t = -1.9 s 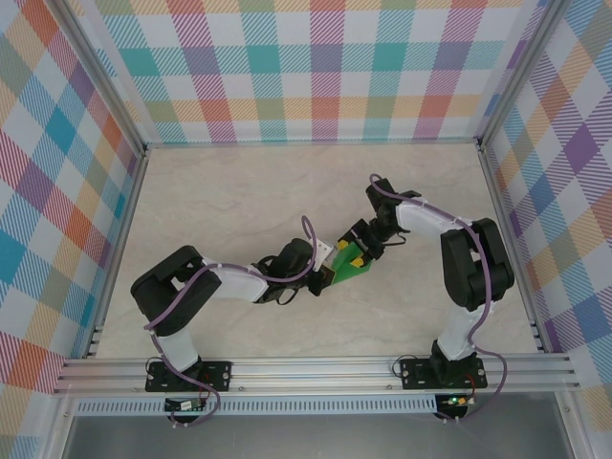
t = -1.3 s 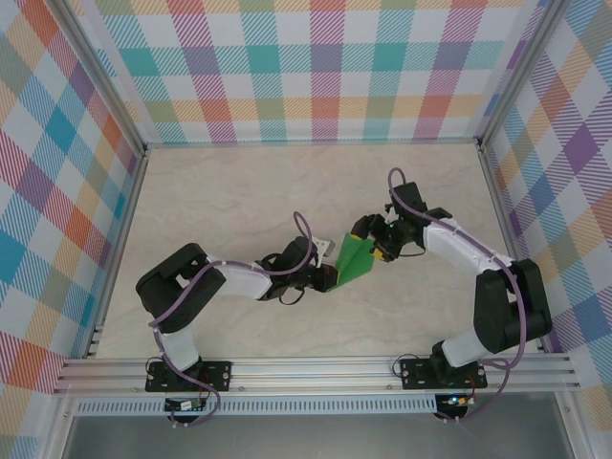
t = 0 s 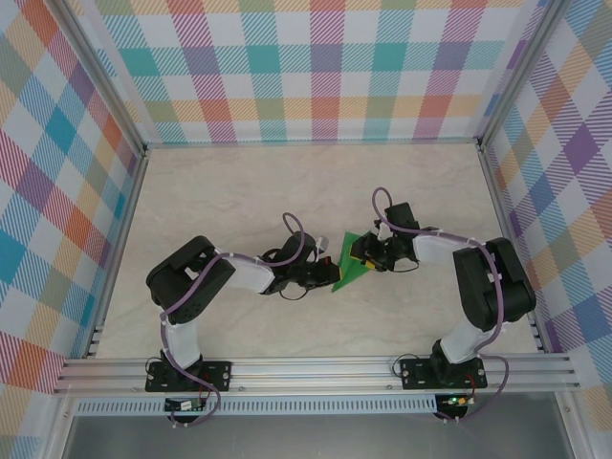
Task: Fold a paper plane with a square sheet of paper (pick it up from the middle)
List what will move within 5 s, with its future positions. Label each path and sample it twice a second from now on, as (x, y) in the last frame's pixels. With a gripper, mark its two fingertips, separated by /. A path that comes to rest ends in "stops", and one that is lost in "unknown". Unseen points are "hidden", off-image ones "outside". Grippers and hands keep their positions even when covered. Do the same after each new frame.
robot's left gripper: (340, 276)/(340, 276) (338, 275)/(342, 274) (333, 263)/(340, 261) (345, 259)/(349, 257) (345, 265)/(347, 265) (345, 267)/(347, 266) (344, 268)/(346, 267) (343, 268)/(345, 268) (344, 266)/(348, 265) (347, 273)/(350, 272) (344, 279)/(347, 278)

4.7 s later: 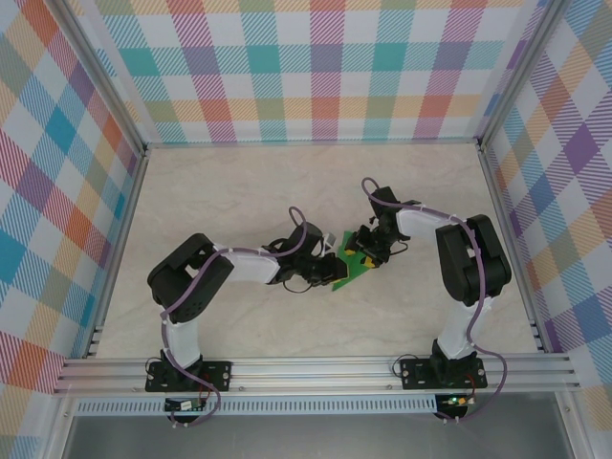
robot's right gripper: (350, 257)/(364, 266) (351, 257)/(364, 266) (351, 257)/(364, 266) (351, 257)/(364, 266) (351, 257)/(364, 266) (352, 257)/(364, 266) (351, 258)/(364, 267) (350, 254)/(363, 263) (350, 250)/(350, 250) (347, 261)/(347, 261) (356, 255)/(356, 255)

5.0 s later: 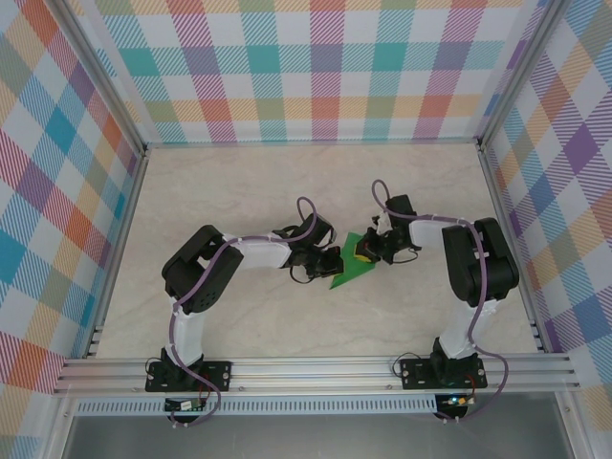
green folded paper: (356, 258) (351, 263) (345, 268) (342, 270) (343, 264) stops
robot's left gripper: (340, 274)/(340, 274) (330, 282)/(330, 282) (324, 287)/(324, 287) (324, 286)/(324, 286) (329, 277)/(329, 277) (325, 268)/(327, 268) (336, 274)/(338, 273) (331, 286)/(333, 285) stops
robot's right gripper: (356, 255)/(356, 255) (348, 253)/(348, 253) (339, 266)/(339, 266) (363, 246)/(363, 246) (342, 253)/(342, 253) (341, 260)/(341, 260) (342, 260)/(342, 260) (342, 260)/(342, 260) (342, 260)/(342, 260) (342, 260)/(342, 260) (336, 251)/(341, 254)

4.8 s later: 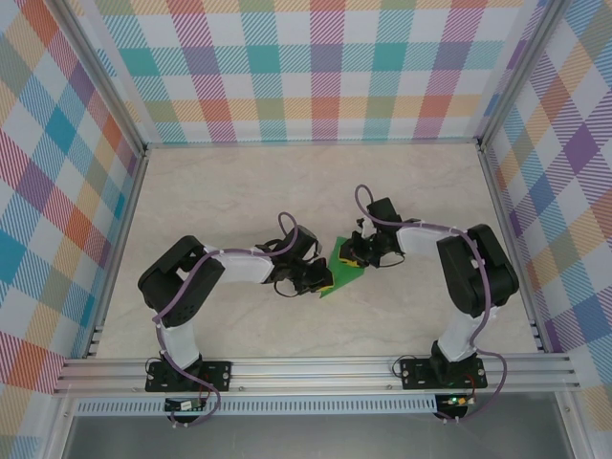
robot's left gripper: (332, 285)/(332, 285) (332, 287)/(333, 287) (330, 288)/(330, 288) (327, 286)/(327, 286) (324, 290)/(324, 290) (321, 293)/(321, 293) (324, 285)/(324, 285) (325, 288)/(325, 288) stops
robot's right gripper: (339, 258)/(343, 260) (332, 258)/(336, 260) (337, 262)/(340, 264) (340, 264)/(343, 266) (340, 264)/(343, 266) (341, 265)/(343, 266) (341, 265)/(343, 266) (341, 264)/(343, 265) (328, 261)/(330, 262) (336, 268)/(337, 269) (364, 242)/(365, 243)

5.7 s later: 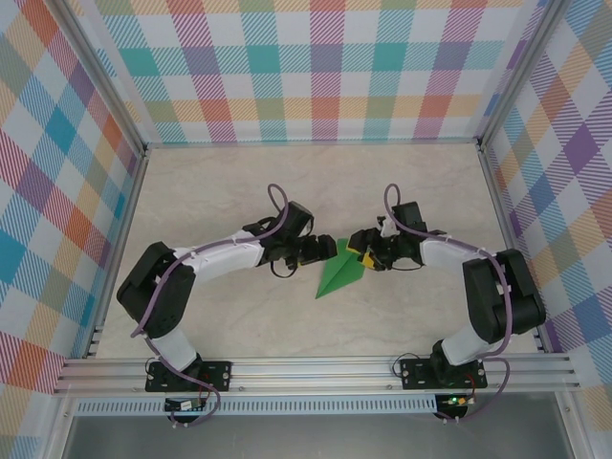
green folded paper: (342, 265) (342, 264) (340, 257) (326, 209) (320, 204) (320, 208) (313, 212) (276, 219) (254, 233) (266, 235) (274, 236)
robot's left gripper: (309, 260)/(332, 253) (289, 256)/(318, 246) (285, 257)/(309, 241) (297, 248)/(314, 227) (311, 226)/(318, 207) (308, 225)/(312, 216) (307, 224)/(308, 223) (269, 224)/(269, 224) (251, 229)/(257, 230) (279, 237)/(308, 236) (235, 246)/(265, 230)
robot's right gripper: (347, 248)/(358, 258) (333, 260)/(341, 267) (333, 253)/(333, 254) (318, 198)/(318, 199) (314, 197)/(314, 199) (314, 200)/(315, 202) (316, 206)/(320, 215) (346, 210)/(364, 222) (365, 228)/(386, 241) (355, 228)/(375, 239) (280, 243)/(294, 245)

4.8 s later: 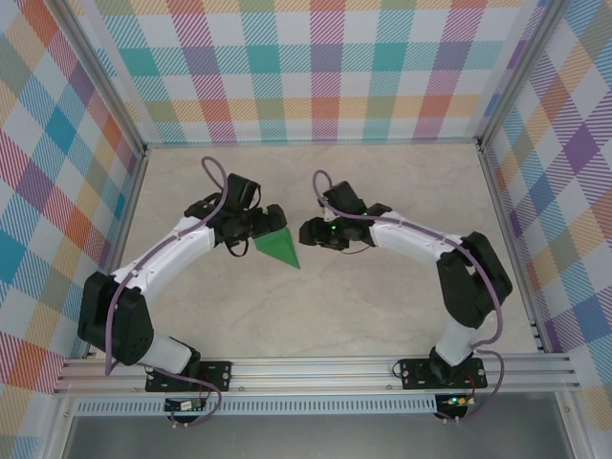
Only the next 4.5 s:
green folded paper: (274, 236) (274, 237) (288, 250) (295, 258) (295, 258) (295, 258) (295, 258) (297, 259) stops
robot's left gripper: (247, 233)/(279, 221) (222, 259)/(249, 237) (232, 261)/(257, 239) (243, 272)/(265, 250) (248, 273)/(271, 251) (250, 277)/(273, 255) (255, 276)/(278, 255) (262, 275)/(281, 257) (274, 272)/(286, 259) (281, 275)/(290, 264)
robot's right gripper: (303, 239)/(319, 242) (269, 246)/(281, 248) (292, 268)/(305, 269) (290, 255)/(302, 257) (290, 257)/(302, 259) (293, 261)/(305, 263) (290, 258)/(302, 259) (295, 266)/(306, 267) (304, 263)/(312, 265) (307, 262)/(313, 266)

